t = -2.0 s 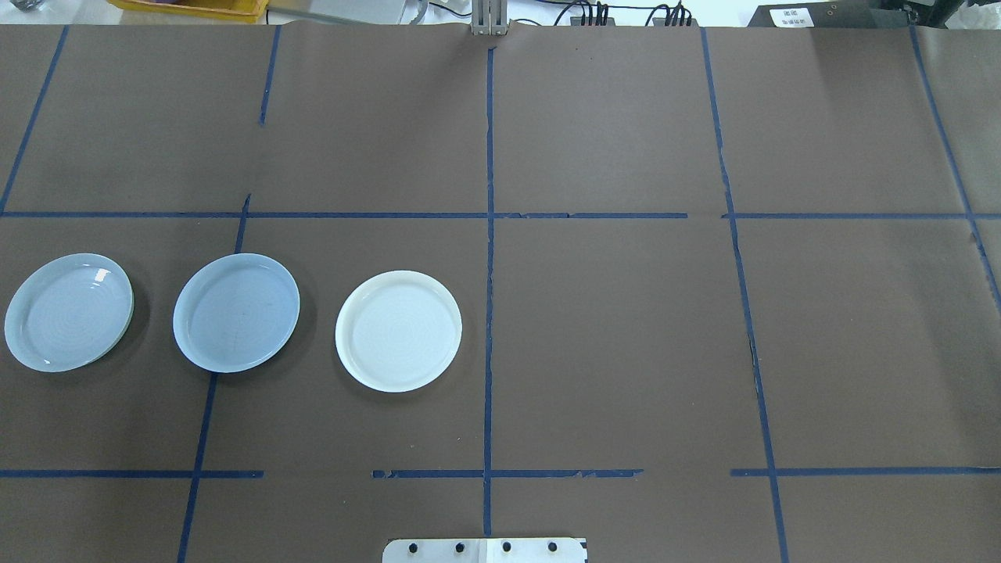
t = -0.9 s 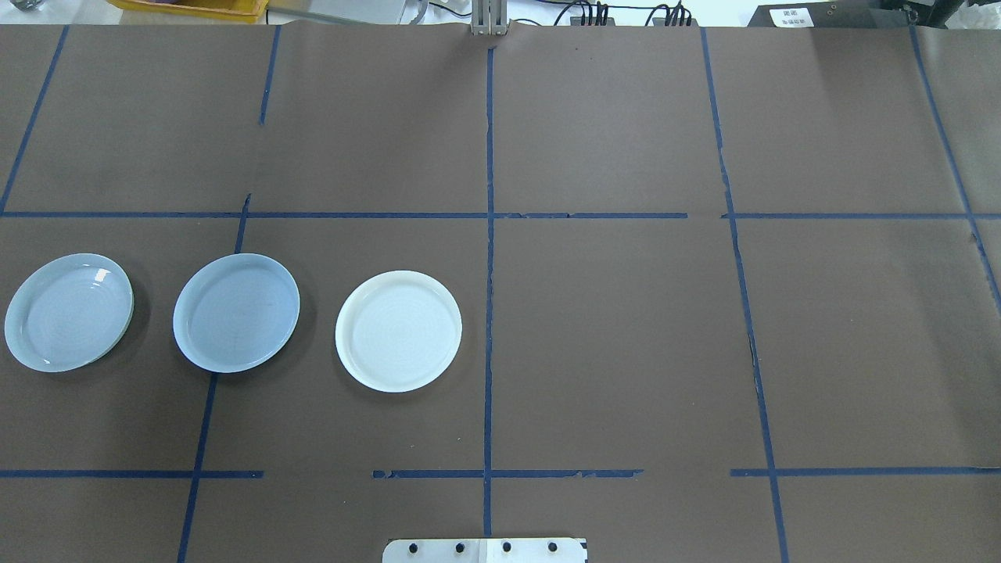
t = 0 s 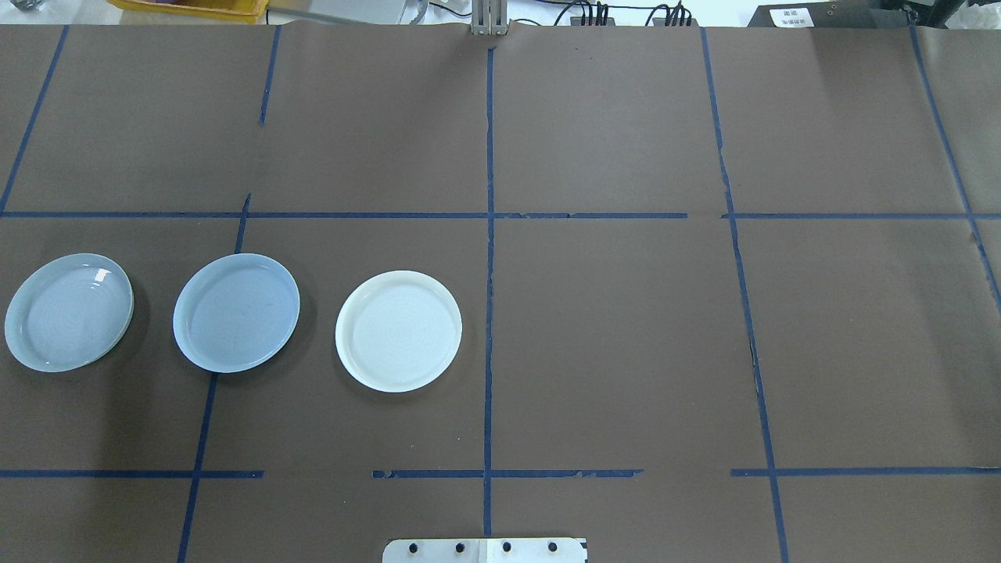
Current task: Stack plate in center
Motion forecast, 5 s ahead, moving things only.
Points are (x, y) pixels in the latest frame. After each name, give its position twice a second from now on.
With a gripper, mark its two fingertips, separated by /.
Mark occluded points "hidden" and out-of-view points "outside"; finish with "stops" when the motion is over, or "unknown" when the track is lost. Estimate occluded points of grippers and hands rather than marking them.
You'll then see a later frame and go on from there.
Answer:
light blue plate: (69, 313) (69, 313) (69, 313) (70, 313) (75, 315) (70, 320) (53, 305) (101, 281) (176, 288) (211, 302) (229, 310)
black gripper: outside (19, 280)/(0, 302) (45, 307)/(0, 324) (38, 313)/(5, 324) (30, 314)/(20, 319) (33, 319)/(25, 322) outside outside (118, 297)/(111, 300) (160, 299)/(137, 308) (187, 287)/(139, 304)

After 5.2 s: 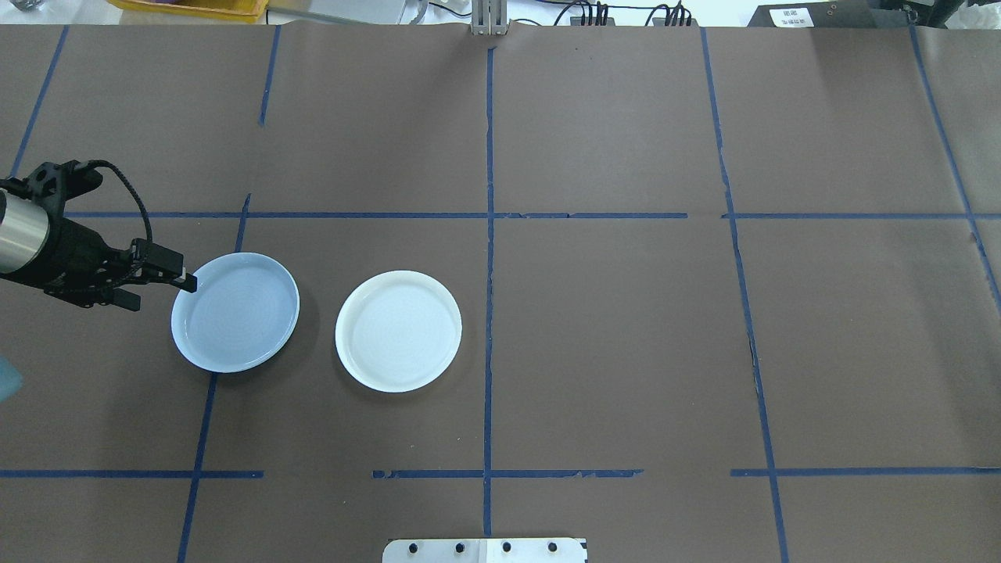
white plate: (399, 330) (399, 330) (399, 330) (399, 330) (399, 330) (399, 330) (399, 330) (403, 328) (404, 322) (390, 315) (320, 303)
black gripper: (195, 283)/(139, 303) (274, 293)/(215, 313) (320, 304)/(264, 323) (360, 315)/(307, 333) (367, 329)/(323, 343) (363, 334)/(332, 344) (358, 338)/(341, 344) (352, 339)/(345, 343) (350, 334)/(344, 337) (329, 327)/(323, 330) (258, 310)/(252, 313)

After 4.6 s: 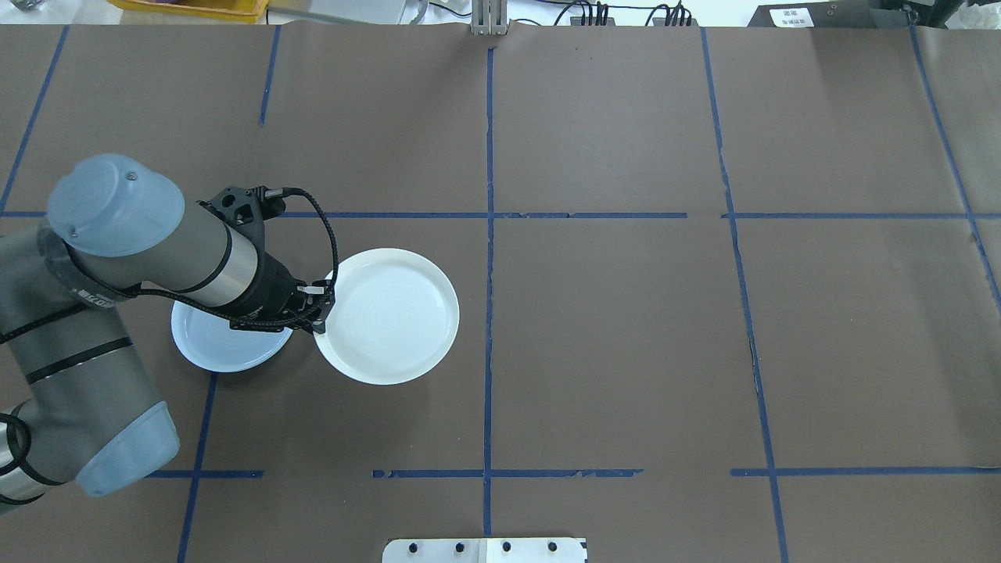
white plate: (386, 316) (300, 300) (238, 290) (218, 293) (233, 310) stops
black gripper: (324, 327)/(318, 330) (239, 305)/(232, 308) (178, 291)/(172, 294) (159, 289)/(152, 294) (162, 281)/(116, 285) (136, 253)/(78, 255) outside outside outside outside outside

